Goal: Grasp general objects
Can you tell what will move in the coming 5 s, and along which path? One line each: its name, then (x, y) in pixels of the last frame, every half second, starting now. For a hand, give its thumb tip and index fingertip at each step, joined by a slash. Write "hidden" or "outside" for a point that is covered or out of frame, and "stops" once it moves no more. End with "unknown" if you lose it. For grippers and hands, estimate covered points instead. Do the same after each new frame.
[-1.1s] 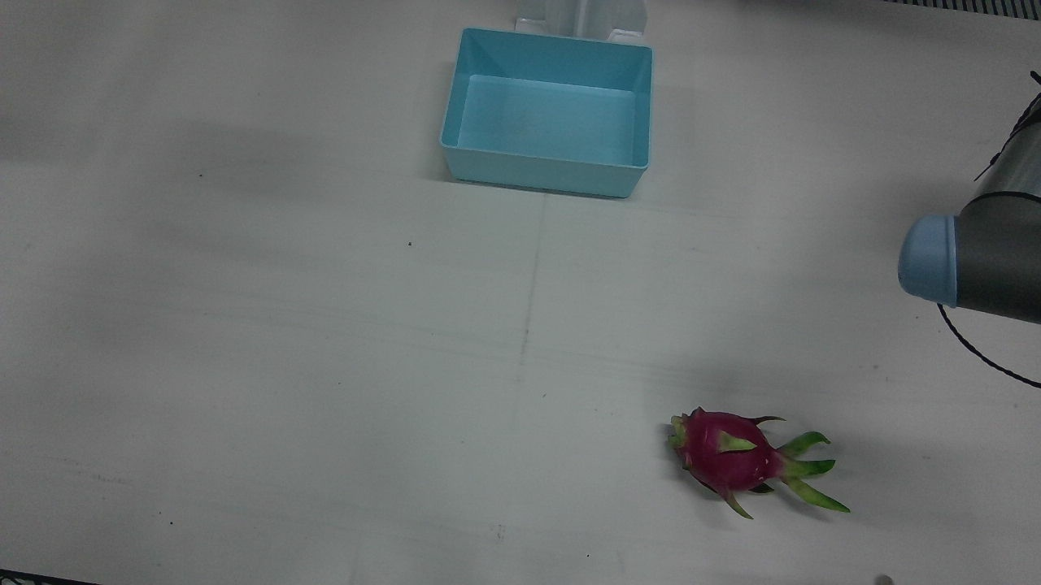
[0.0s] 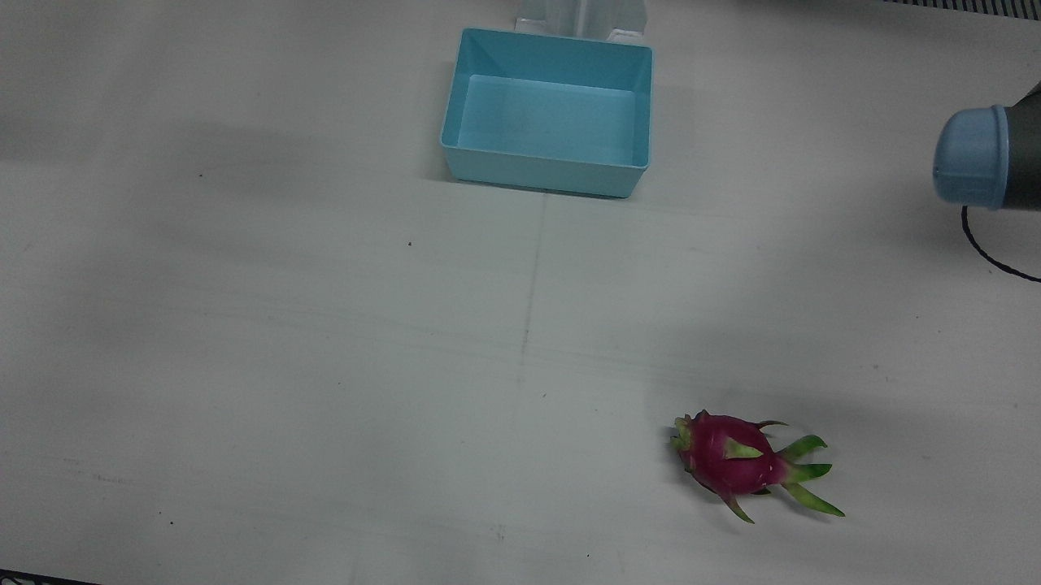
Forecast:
white robot hand: outside outside outside (703, 282)/(706, 454) (696, 316)/(708, 488) (688, 351)/(710, 521) (689, 370)/(713, 536) (693, 385)/(716, 545) (695, 398)/(720, 538) (696, 409)/(726, 518) (691, 398)/(726, 489)

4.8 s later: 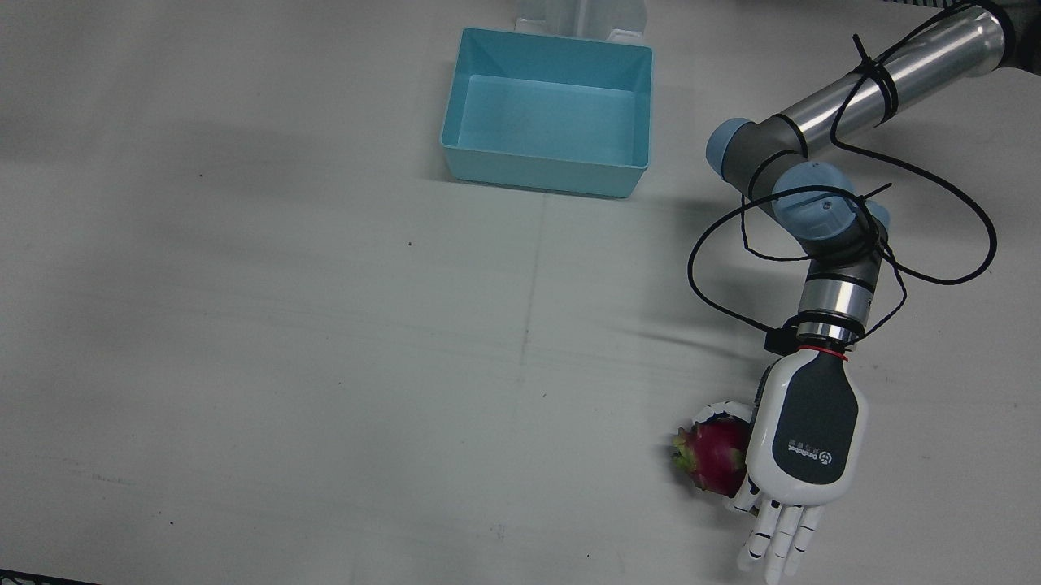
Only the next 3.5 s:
pink dragon fruit: (730, 457) (715, 403) (699, 349) (684, 296) (640, 173) (581, 85) (518, 8) hidden
white robot hand: (696, 418)/(730, 504) (680, 351)/(714, 456) (664, 285)/(698, 408) (648, 218)/(682, 361) (624, 90)/(616, 239) (571, 34)/(547, 130) (508, 2)/(478, 24) (481, 0)/(440, 1)

